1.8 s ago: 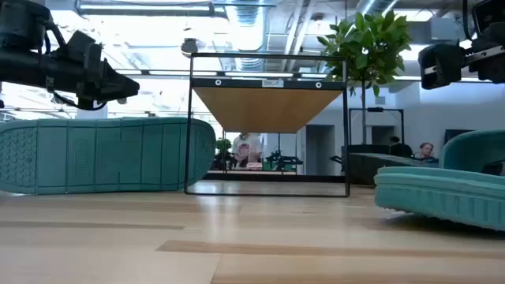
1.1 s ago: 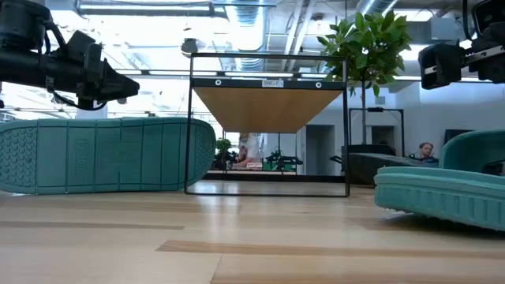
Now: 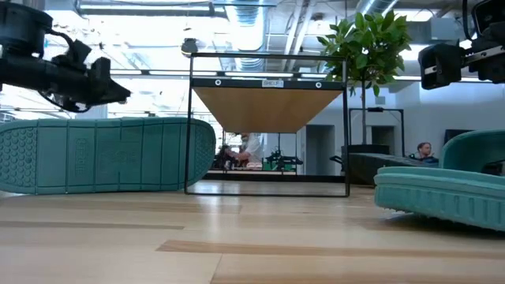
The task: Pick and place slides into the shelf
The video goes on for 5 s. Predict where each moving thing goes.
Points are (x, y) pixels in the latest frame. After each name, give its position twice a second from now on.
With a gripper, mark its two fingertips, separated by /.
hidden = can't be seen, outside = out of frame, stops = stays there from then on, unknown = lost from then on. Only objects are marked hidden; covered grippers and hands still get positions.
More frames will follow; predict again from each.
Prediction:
robot's left gripper: (126, 99)/(131, 96) (120, 100)/(126, 98) (120, 100)/(126, 97) (120, 100)/(127, 98) (119, 100)/(126, 97) (117, 98)/(124, 97) (131, 29)/(128, 22) (120, 12)/outside (131, 45)/(127, 33) (133, 46)/(131, 37) outside

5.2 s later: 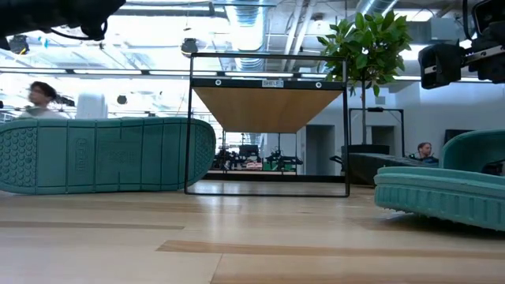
robot's left gripper: outside (130, 17)/(127, 7) (132, 23)/(128, 13) (132, 28)/(129, 16) (133, 45)/(131, 33) stops
robot's right gripper: (488, 30)/(436, 49) outside/(438, 7) outside outside outside (421, 56)/(418, 80) (453, 86)/(459, 114) (491, 123)/(497, 146) outside outside outside

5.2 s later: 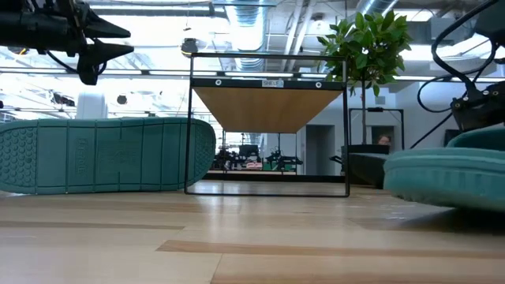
green slide sandal: (467, 174) (461, 168) (455, 163) (437, 66) hidden hidden hidden (276, 2) (267, 33) (274, 50) (279, 48)
robot's right gripper: outside outside outside outside (475, 7)/(475, 7) outside outside (336, 12)/(336, 12) (330, 43)/(330, 43) (341, 54)/(341, 54) (351, 55)/(351, 55)

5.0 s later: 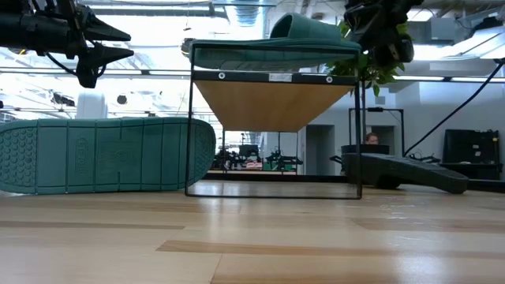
robot's left gripper: (134, 52)/(132, 40) (134, 52)/(132, 40) (134, 52)/(132, 40) (134, 52)/(132, 40) (134, 53)/(132, 41) (134, 53)/(133, 41) (134, 53)/(133, 41) (134, 54)/(133, 42) (132, 64)/(132, 53) (129, 79)/(132, 69) (129, 77)/(132, 68)
robot's right gripper: (351, 55)/(351, 55) (353, 58)/(353, 58) (356, 55)/(356, 55) (362, 62)/(362, 62) (364, 74)/(366, 76) (362, 70)/(371, 80) (355, 68)/(370, 86) (354, 37)/(365, 54) outside outside outside

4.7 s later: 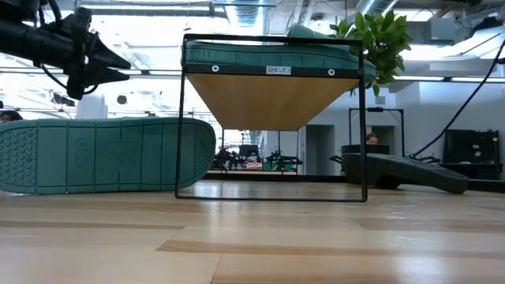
robot's left gripper: (130, 77)/(132, 68) (132, 29)/(128, 17) outside outside outside outside outside (33, 16)/(24, 3) (32, 50)/(29, 41) (23, 87)/(19, 81) (9, 91)/outside
robot's right gripper: outside outside outside outside/(421, 3) (427, 3)/(420, 12) (432, 7)/(421, 19) (439, 9)/(423, 22) (439, 9)/(423, 22) (443, 17)/(426, 30) (453, 24)/(431, 38) (453, 24)/(431, 38)

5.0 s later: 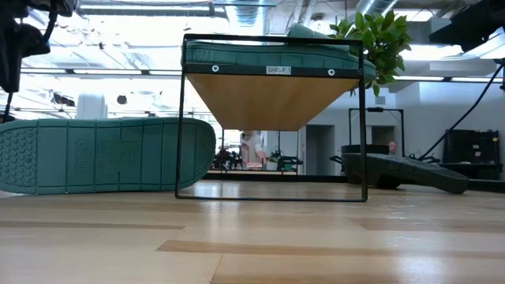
robot's left gripper: (9, 91)/outside (35, 78)/(25, 73) (12, 119)/(1, 114) (0, 125)/outside (11, 121)/outside (12, 117)/(0, 113) (7, 119)/outside (13, 116)/(2, 112) (33, 117)/(21, 110) (22, 123)/(3, 110) (4, 165)/outside

